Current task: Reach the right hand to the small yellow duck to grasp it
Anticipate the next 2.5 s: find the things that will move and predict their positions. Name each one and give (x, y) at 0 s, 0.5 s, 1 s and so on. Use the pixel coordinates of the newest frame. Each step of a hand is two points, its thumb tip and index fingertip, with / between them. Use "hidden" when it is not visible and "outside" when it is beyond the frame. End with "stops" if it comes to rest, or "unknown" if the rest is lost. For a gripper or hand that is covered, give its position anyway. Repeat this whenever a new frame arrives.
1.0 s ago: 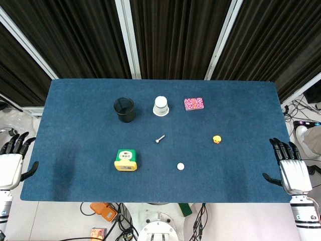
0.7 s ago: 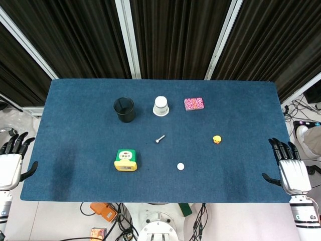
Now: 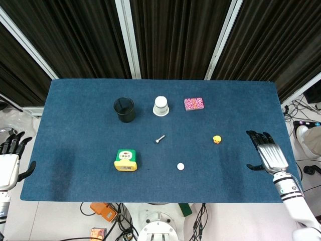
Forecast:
small yellow duck: (217, 140) (217, 140) (217, 140) (217, 140) (217, 139) (216, 132)
right robot hand: (247, 165)/(246, 132) (241, 150)/(240, 123) (228, 147)/(225, 127) (220, 146)/(218, 131) (216, 144)/(216, 133) (215, 136)/(215, 127)

